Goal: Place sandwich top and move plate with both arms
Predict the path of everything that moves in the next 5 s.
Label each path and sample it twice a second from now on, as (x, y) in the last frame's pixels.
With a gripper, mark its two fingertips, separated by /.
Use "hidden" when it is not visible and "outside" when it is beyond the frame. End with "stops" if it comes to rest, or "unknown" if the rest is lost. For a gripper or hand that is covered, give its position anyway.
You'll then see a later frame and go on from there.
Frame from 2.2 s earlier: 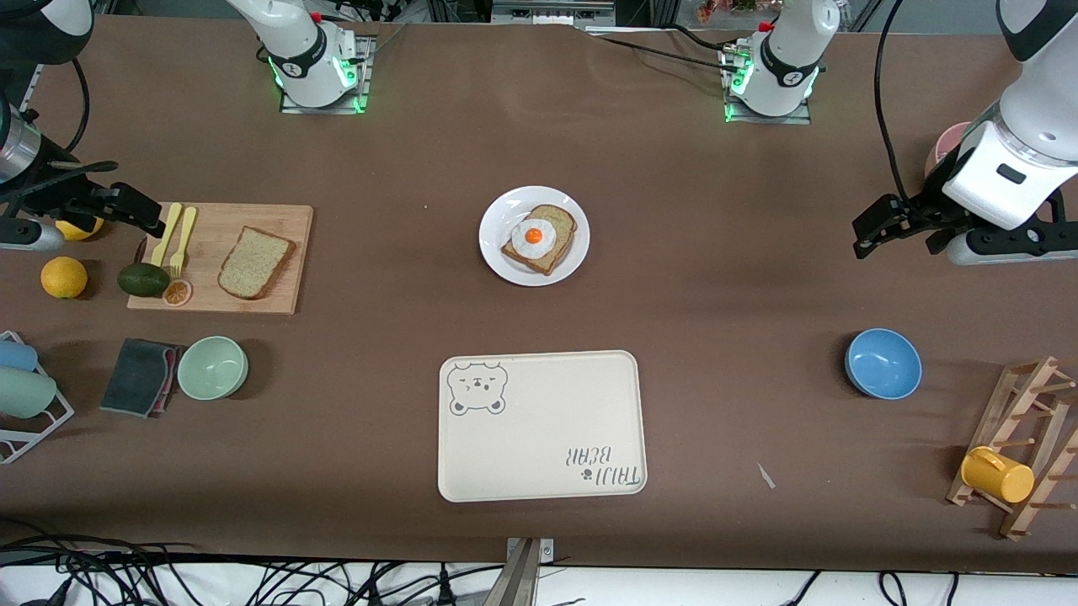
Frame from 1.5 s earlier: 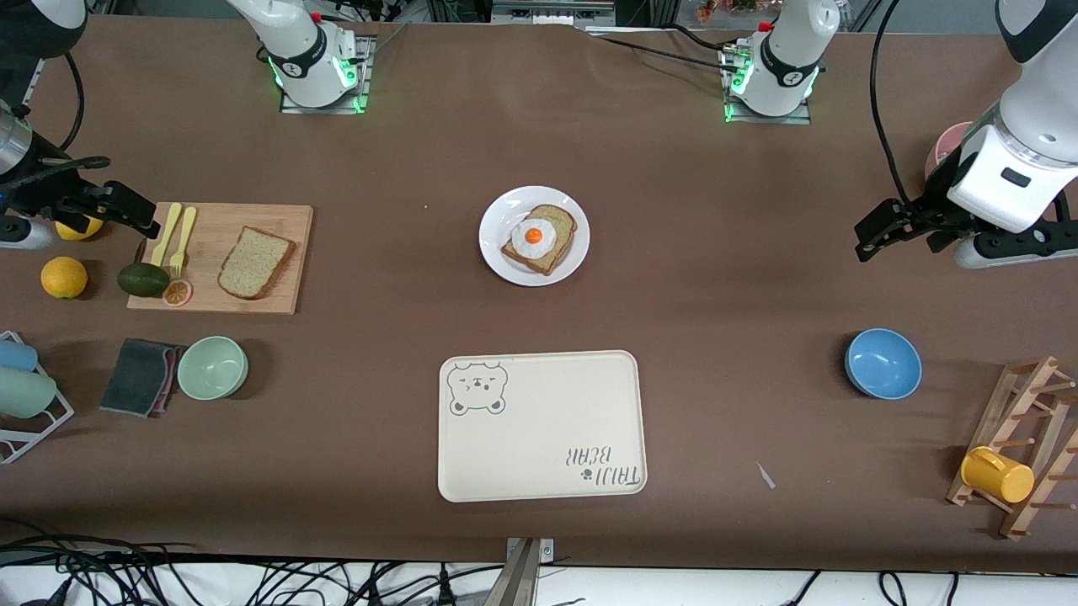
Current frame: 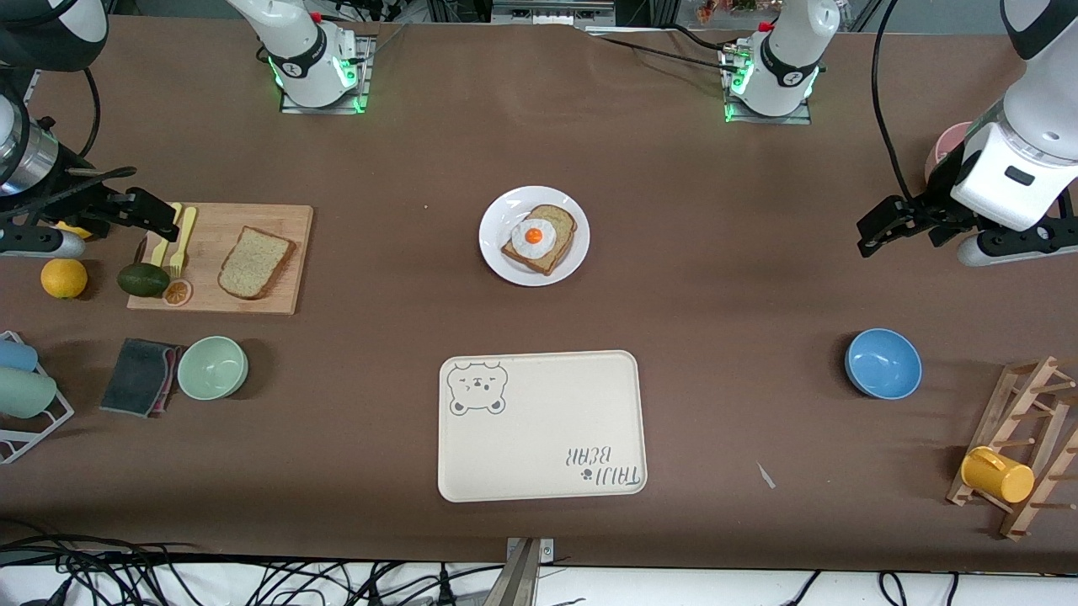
robot's right gripper: (109, 232)/(173, 235) (112, 233)/(175, 236) (118, 235)/(180, 238) (129, 256)/(188, 260) (155, 257)/(205, 264) (174, 240)/(217, 249) (176, 235)/(215, 247) (192, 246)/(229, 260) (199, 248)/(236, 263) (206, 251)/(240, 263) (212, 251)/(244, 264)

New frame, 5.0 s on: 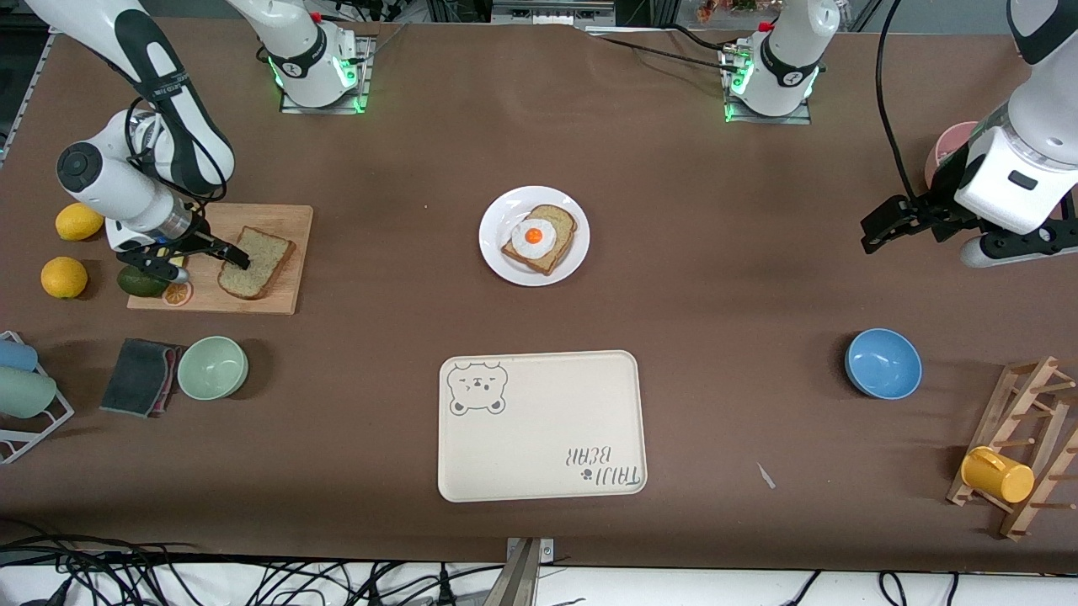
plain bread slice: (256, 263) (256, 263) (256, 263) (256, 266) (259, 272) (256, 274) (309, 269) (369, 263) (469, 251) (515, 239) (542, 229)
robot's right gripper: (212, 251)/(244, 264) (224, 258)/(243, 265) (227, 259)/(228, 260) (227, 261)/(228, 261) (228, 268)/(229, 269) (223, 270)/(224, 271) (247, 261)/(248, 261) (317, 260)/(318, 260) (446, 249)/(447, 249) (520, 223)/(521, 223) (524, 223)/(525, 223)

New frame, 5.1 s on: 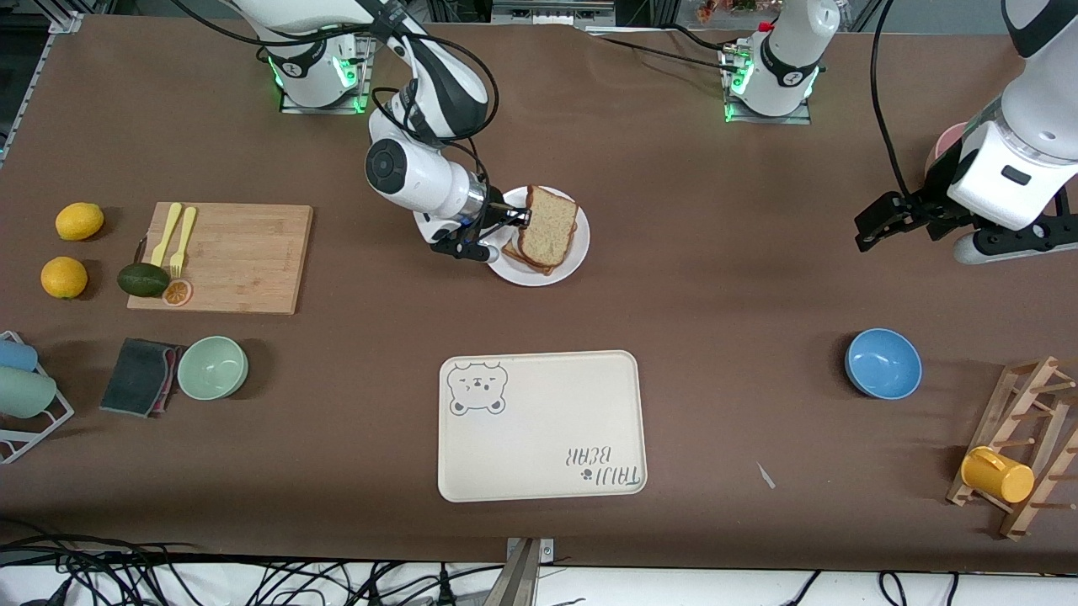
plain bread slice: (547, 227) (539, 232) (534, 236) stops
robot's right gripper: (523, 222)/(524, 222) (514, 230)/(515, 230) (505, 229)/(518, 231) (477, 232)/(516, 237) (381, 271)/(419, 284) (267, 274)/(317, 285) (186, 257)/(241, 266) (144, 229)/(204, 242) (131, 205)/(190, 218) (143, 204)/(202, 216) (160, 203)/(219, 213)

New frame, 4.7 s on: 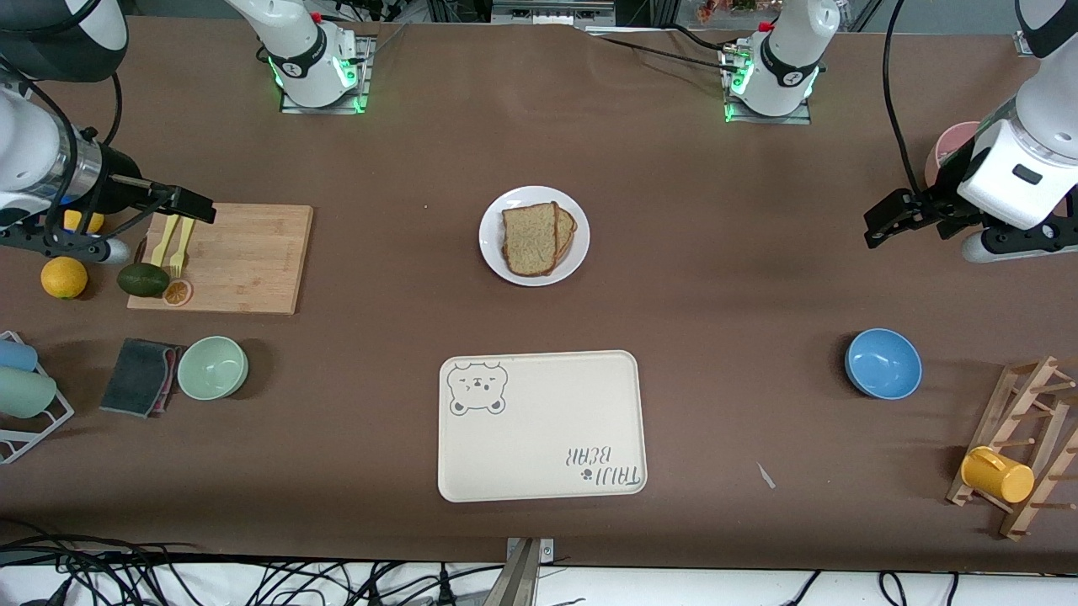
robot's right gripper: (151, 205)/(210, 216) (164, 200)/(224, 209) (164, 198)/(224, 207) (167, 197)/(227, 206) (160, 199)/(220, 208) (143, 200)/(203, 212) (135, 202)/(194, 213) (136, 202)/(196, 213) (136, 204)/(196, 214) (133, 216)/(194, 226) (132, 220)/(193, 230)

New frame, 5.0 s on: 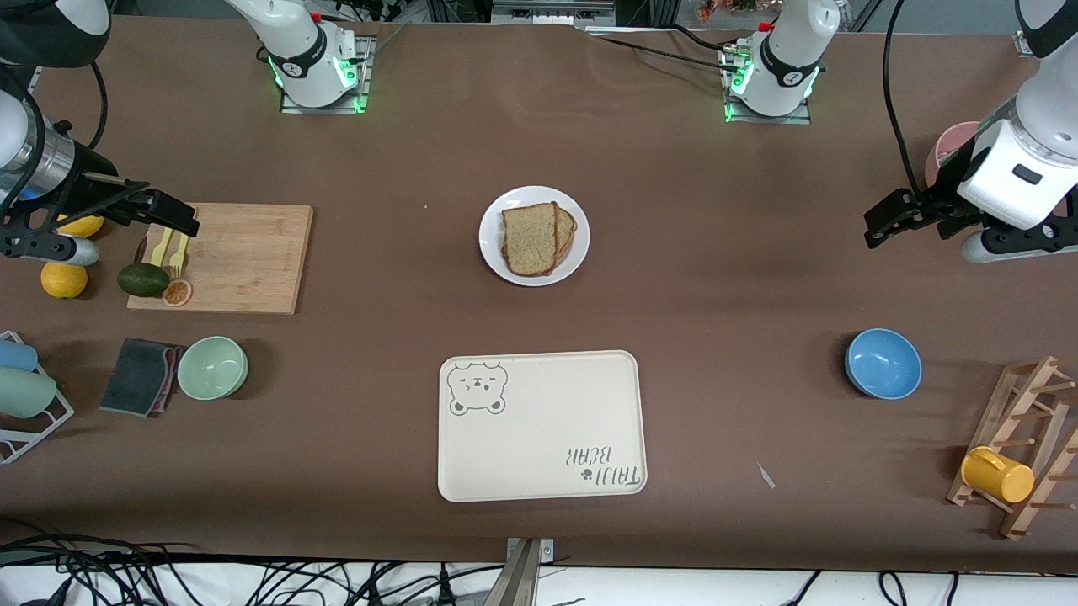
robot's left gripper: (870, 240)/(937, 233) (870, 240)/(937, 233) (870, 240)/(937, 233) (870, 240)/(937, 233) (867, 240)/(934, 232) (866, 240)/(932, 232) (865, 240)/(932, 232) (865, 239)/(932, 232) (834, 237)/(897, 229) (744, 261)/(798, 257) (682, 266)/(728, 261)

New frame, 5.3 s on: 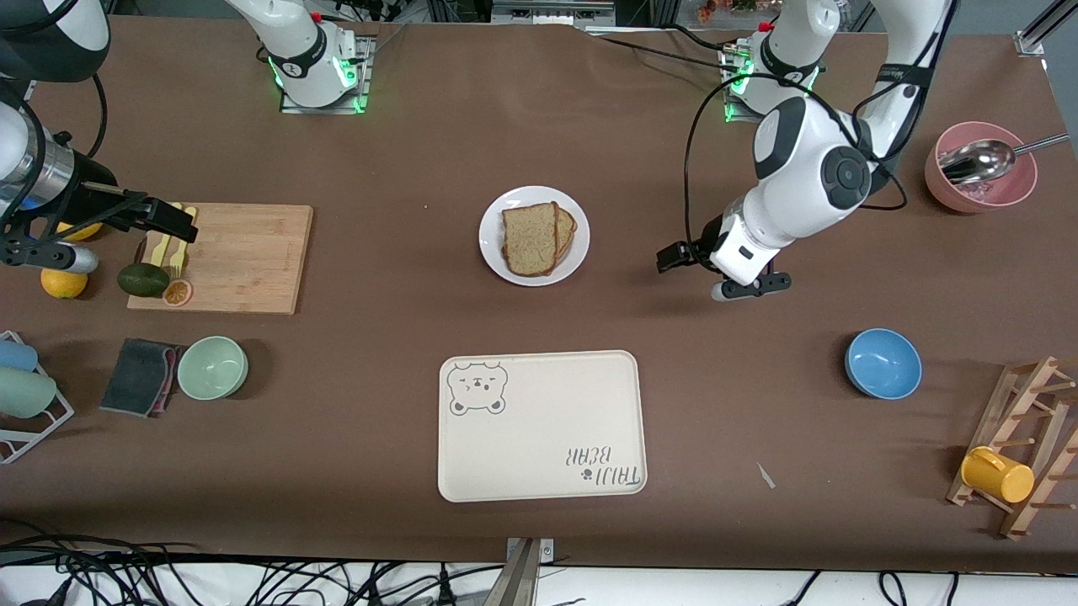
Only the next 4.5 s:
plain bread slice: (529, 239) (529, 239) (529, 239) (529, 239) (529, 239) (529, 239) (528, 239) (528, 255) (531, 277) (529, 315)
white round plate: (534, 236) (534, 236) (534, 236) (534, 236) (534, 236) (534, 236) (533, 236) (533, 247) (535, 265) (531, 303)
bread slice topped with egg: (541, 239) (541, 239) (541, 239) (541, 239) (541, 239) (541, 239) (539, 239) (540, 250) (541, 268) (536, 307)
robot's left gripper: (661, 267)/(703, 262) (634, 265)/(670, 267) (607, 250)/(637, 258) (578, 233)/(601, 243) (575, 241)/(595, 249) (567, 239)/(580, 245) (571, 244)/(575, 247) (571, 247)/(572, 248) (579, 270)/(580, 270) (578, 303)/(579, 303)
robot's right gripper: (132, 225)/(191, 236) (125, 230)/(185, 240) (124, 231)/(184, 242) (123, 233)/(183, 243) (123, 233)/(182, 244) (122, 234)/(182, 244) (132, 249)/(190, 259) (126, 257)/(186, 267) (128, 264)/(187, 277) (103, 245)/(166, 258)

